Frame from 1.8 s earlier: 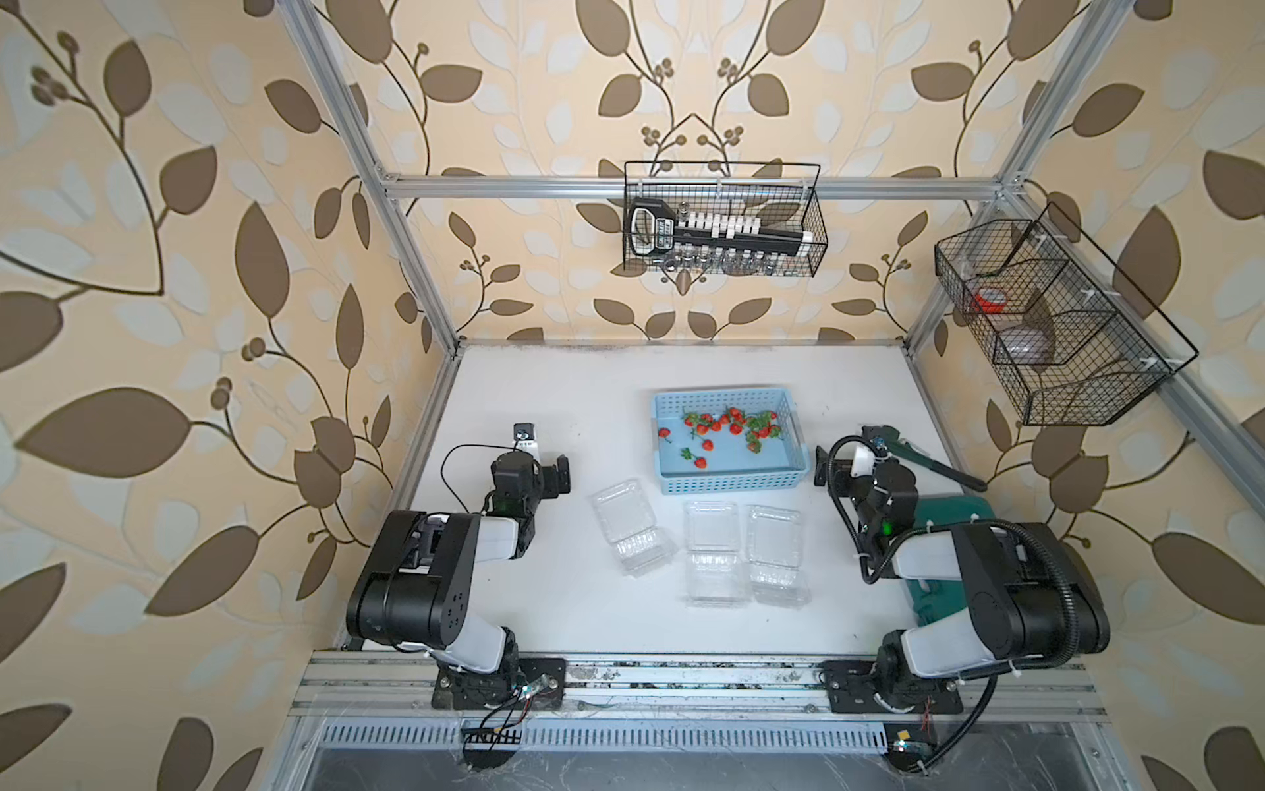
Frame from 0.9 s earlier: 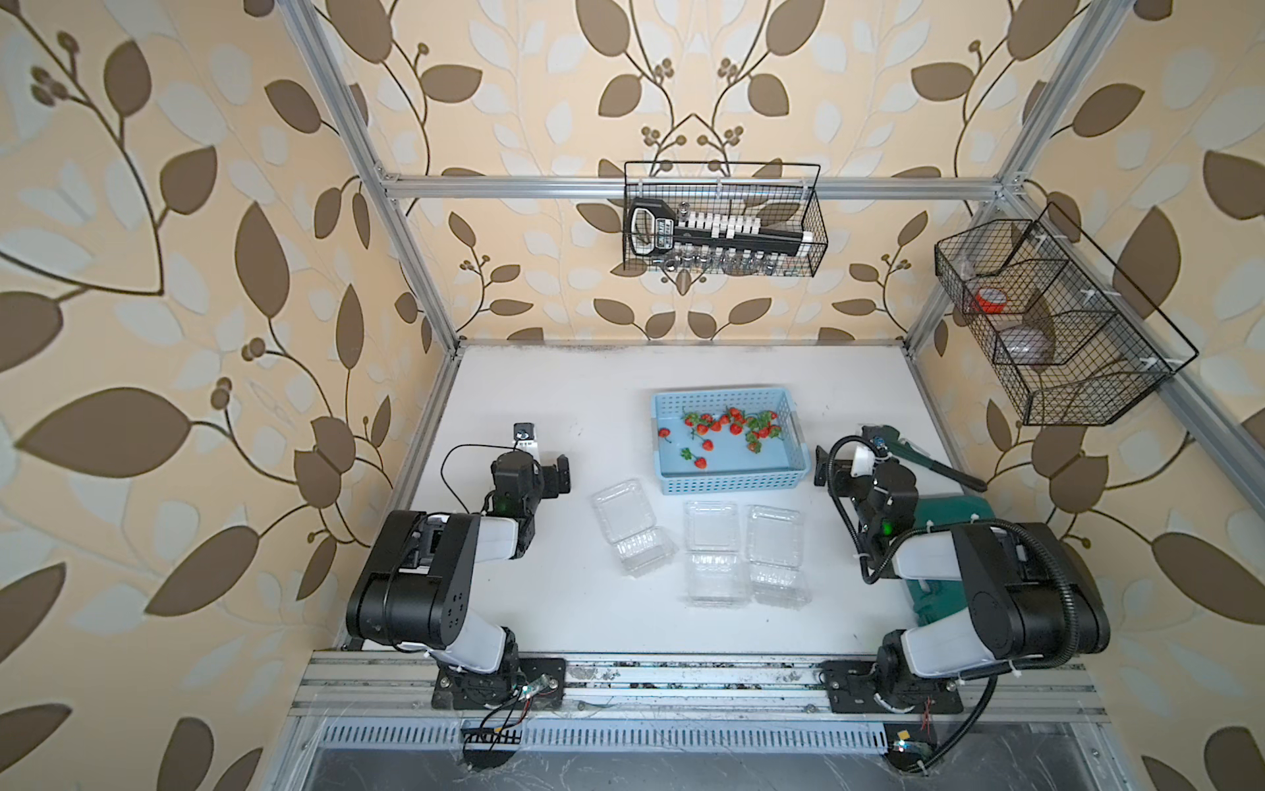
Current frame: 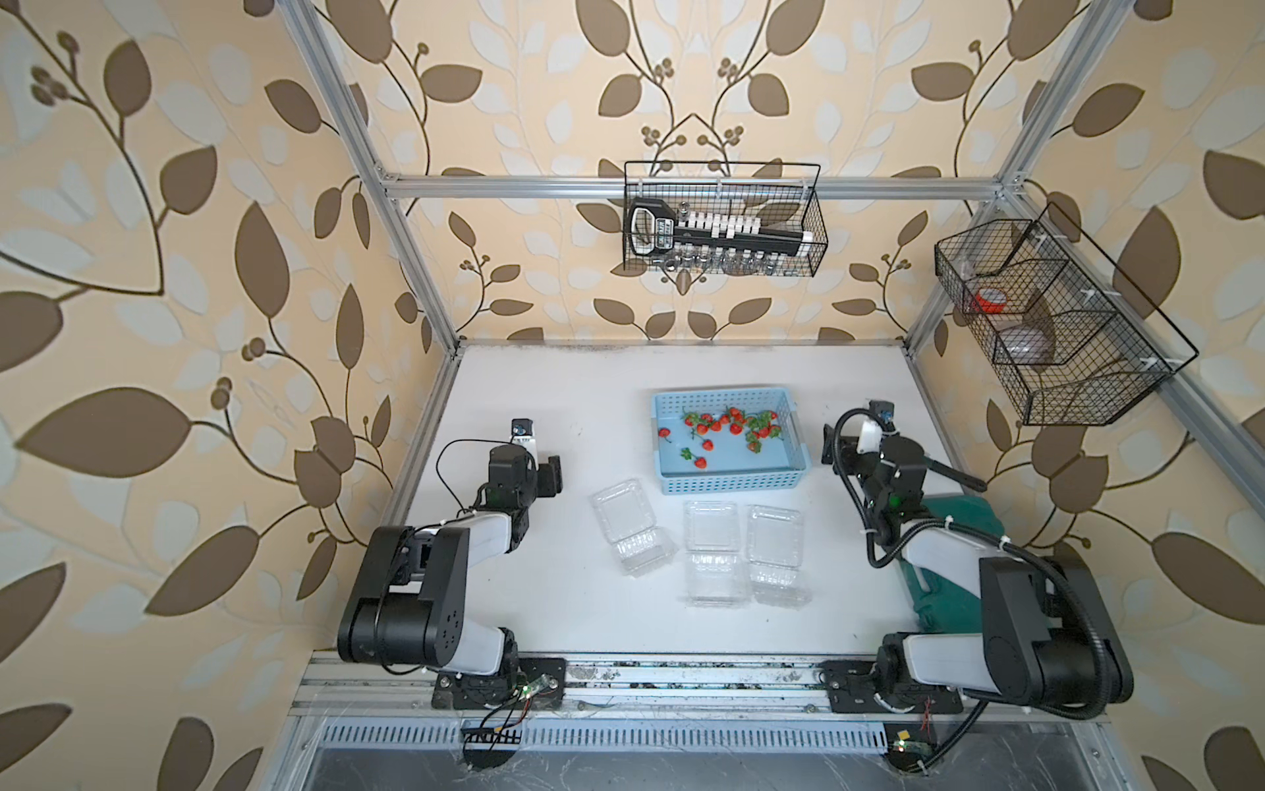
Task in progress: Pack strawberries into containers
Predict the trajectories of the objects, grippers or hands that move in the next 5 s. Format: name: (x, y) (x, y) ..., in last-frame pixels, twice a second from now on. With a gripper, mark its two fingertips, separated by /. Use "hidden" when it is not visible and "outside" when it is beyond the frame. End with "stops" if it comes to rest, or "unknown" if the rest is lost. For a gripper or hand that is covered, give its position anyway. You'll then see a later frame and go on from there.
red strawberry: (733, 415) (733, 415) hidden hidden hidden hidden hidden (769, 492) (765, 533) (760, 577) (755, 573)
robot's left gripper: (522, 460)/(556, 459) (526, 335)/(559, 334) (541, 398)/(585, 395) (551, 401)/(592, 398) (560, 407)/(601, 404) (561, 406)/(602, 404) (571, 407)/(612, 407) (604, 419)/(645, 427) stops
robot's right gripper: (826, 428)/(869, 429) (766, 405)/(800, 395) (721, 416)/(746, 403) (718, 410)/(738, 401) (717, 411)/(732, 404) (724, 407)/(725, 407) (732, 396)/(732, 396) (769, 450)/(769, 450) (768, 542)/(768, 541) (754, 557)/(769, 554) (745, 452)/(766, 450)

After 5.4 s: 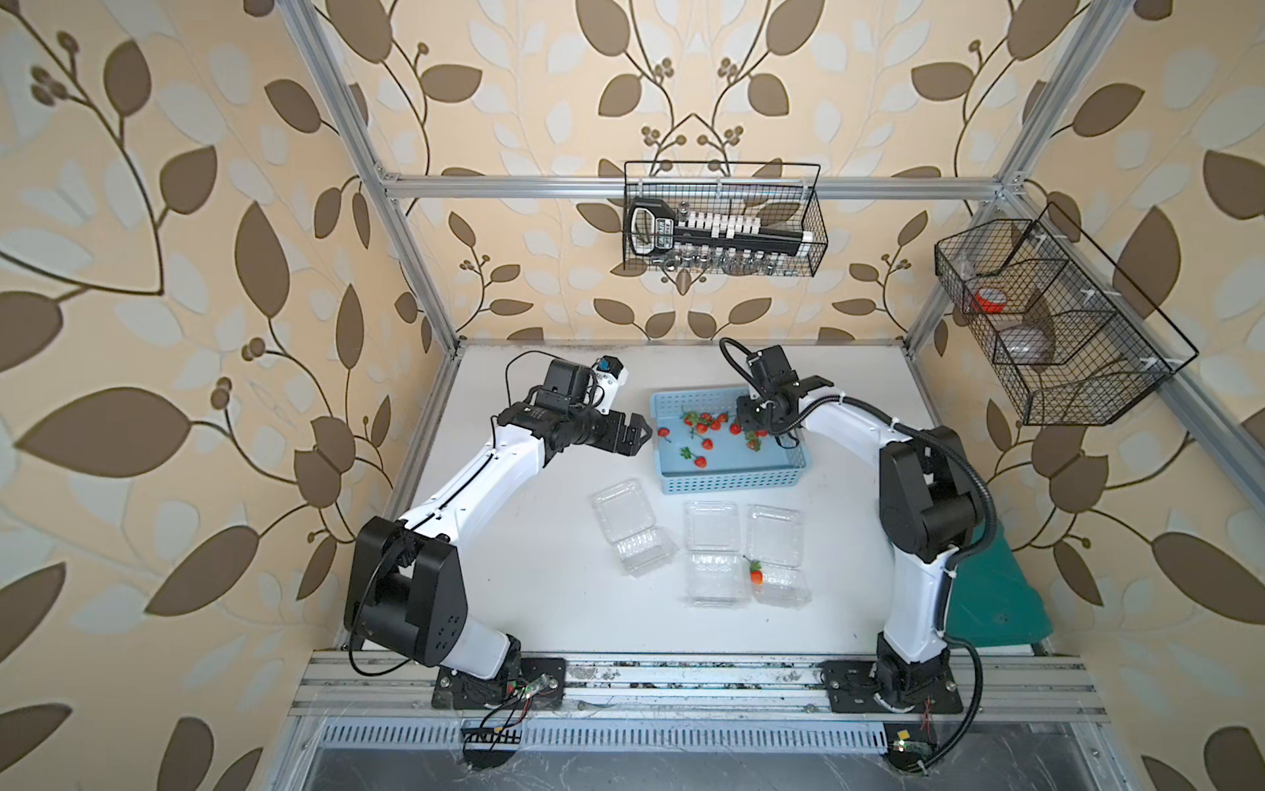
red strawberry: (735, 427) (735, 427) (737, 428) (739, 426) (740, 426) (741, 429) (742, 430) (745, 425) (754, 447) (766, 524) (774, 579)
robot's right gripper: (740, 418)/(758, 416) (733, 415)/(744, 414) (735, 414)/(741, 414) (737, 412)/(737, 412) (733, 404)/(738, 404) (733, 409)/(743, 409) (734, 420)/(742, 419) (738, 419)/(739, 419) (744, 412)/(745, 412) (761, 523)/(761, 523) (758, 565)/(766, 564)

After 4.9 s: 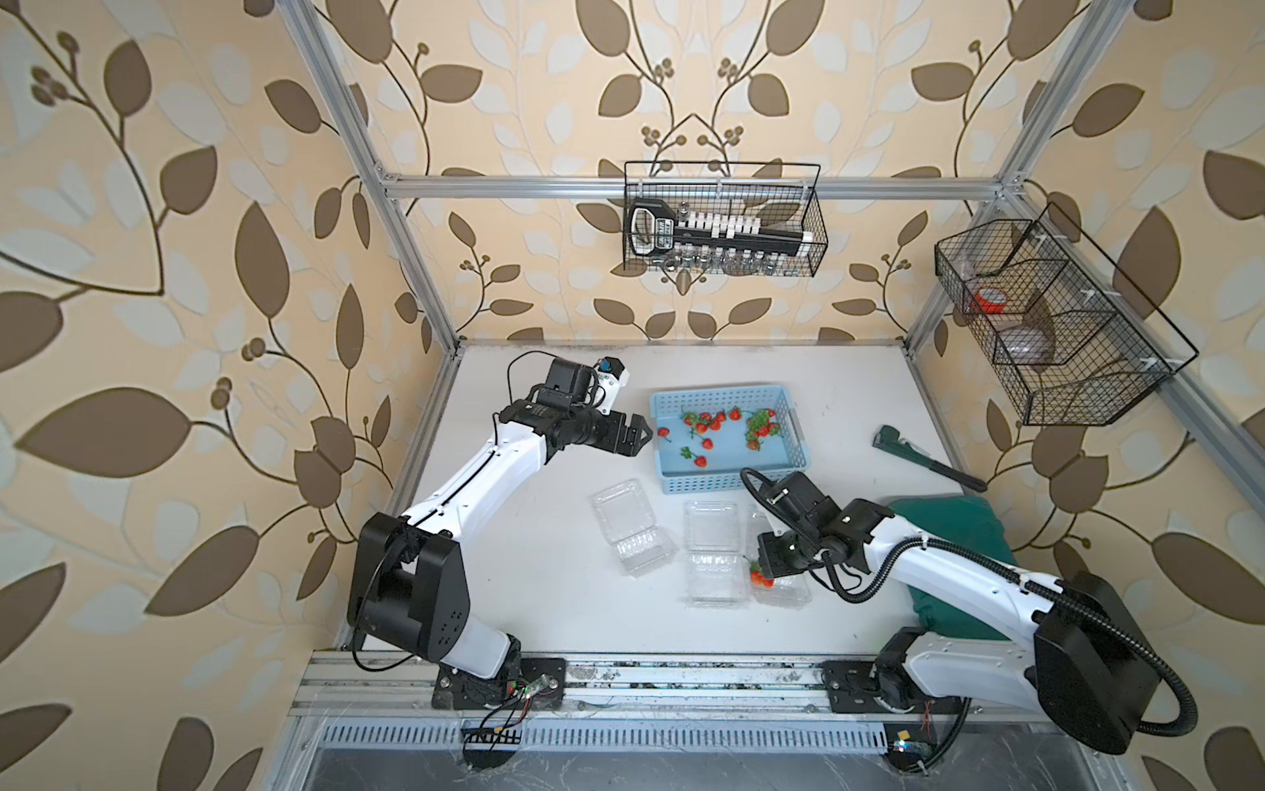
robot's right gripper: (761, 563)/(762, 563) (751, 514)/(765, 513) (728, 424)/(741, 424) (707, 411)/(718, 413) (704, 406)/(713, 408) (704, 407)/(713, 409) (703, 413)/(713, 415) (705, 418)/(715, 420) (706, 417)/(707, 417) (707, 403)/(708, 403) (702, 407)/(710, 408)

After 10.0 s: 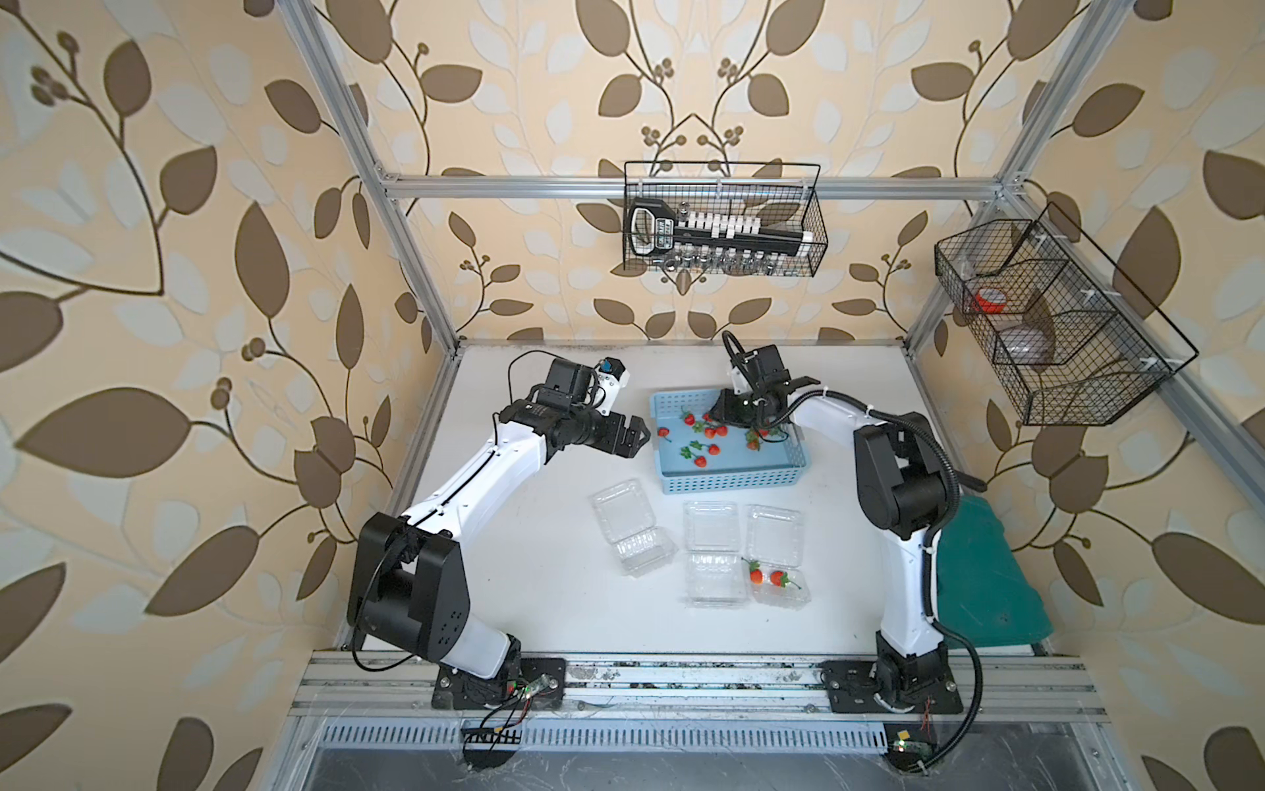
red strawberry: (710, 429) (710, 430) (716, 433) (732, 451) (751, 473) (767, 545) (766, 571) stops
robot's right gripper: (710, 414)/(719, 416) (709, 414)/(714, 416) (709, 416)/(710, 417) (711, 405)/(712, 405) (744, 451)/(745, 451) (756, 535)/(757, 535) (758, 553)/(770, 553) (738, 442)/(751, 442) (710, 431)/(725, 423) stops

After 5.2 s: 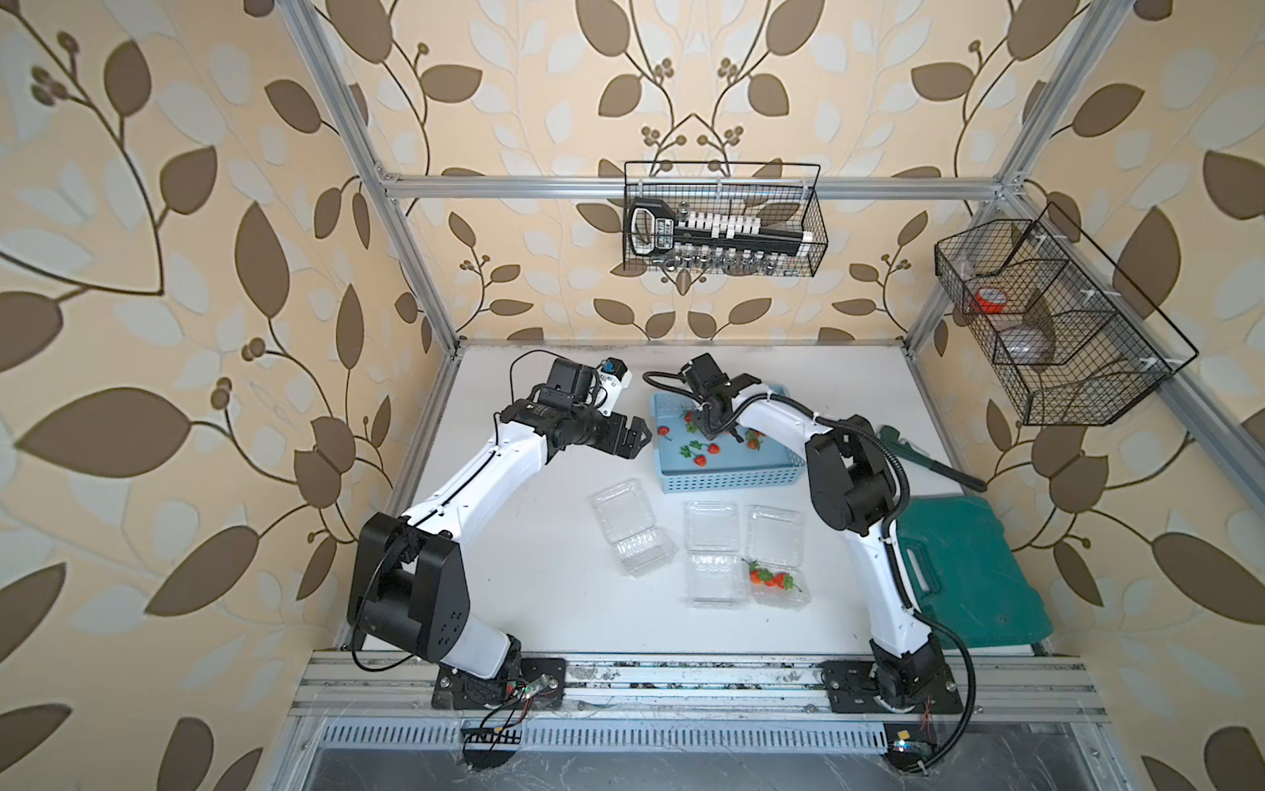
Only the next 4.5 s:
robot's right gripper: (717, 418)/(718, 417) (727, 405)/(727, 405) (759, 511)/(760, 511) (759, 561)/(759, 561) (752, 574)/(766, 571) (746, 469)/(764, 469) (725, 420)/(739, 422) (715, 418)/(726, 423) (714, 414)/(717, 415) (717, 411)/(717, 411)

